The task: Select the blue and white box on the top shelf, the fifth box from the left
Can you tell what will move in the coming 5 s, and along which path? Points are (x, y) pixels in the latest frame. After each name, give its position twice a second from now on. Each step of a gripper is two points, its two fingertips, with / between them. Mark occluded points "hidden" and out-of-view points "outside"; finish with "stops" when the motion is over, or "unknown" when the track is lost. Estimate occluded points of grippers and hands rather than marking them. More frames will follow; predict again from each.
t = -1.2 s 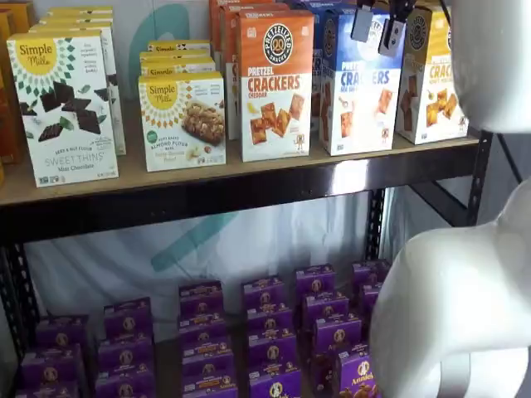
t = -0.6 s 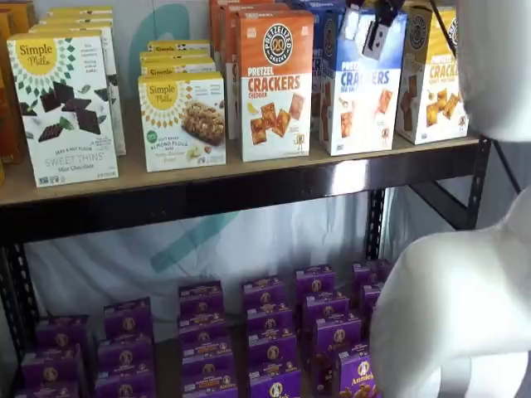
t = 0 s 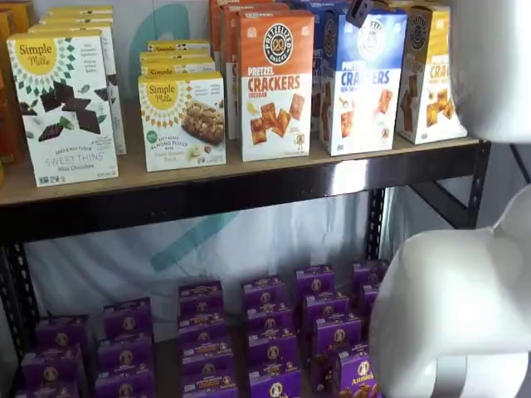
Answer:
robot gripper: (339, 10)/(354, 25) (344, 8)/(358, 27) (347, 7)/(362, 27) (348, 7)/(365, 28) (346, 9)/(364, 30) (344, 19)/(364, 40) (346, 25)/(365, 46) (347, 28)/(366, 48) (348, 30)/(367, 49) (351, 36)/(365, 50) (352, 39)/(364, 49)

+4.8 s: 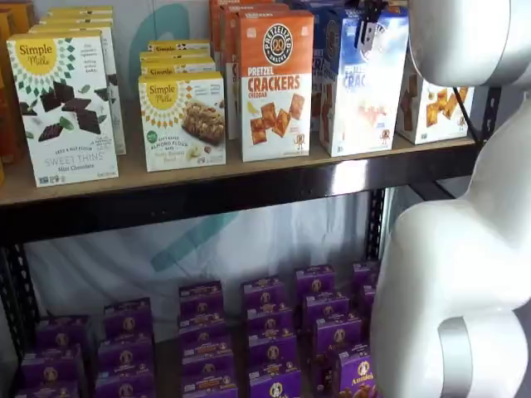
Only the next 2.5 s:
blue and white cracker box: (363, 82) (363, 81) (371, 88) (379, 95) (390, 109) (402, 127)
robot gripper: (352, 39)/(364, 50) (353, 38)/(364, 48) (360, 45)/(372, 55) (367, 51)/(380, 63) (379, 62)/(392, 76) (392, 78)/(407, 93)

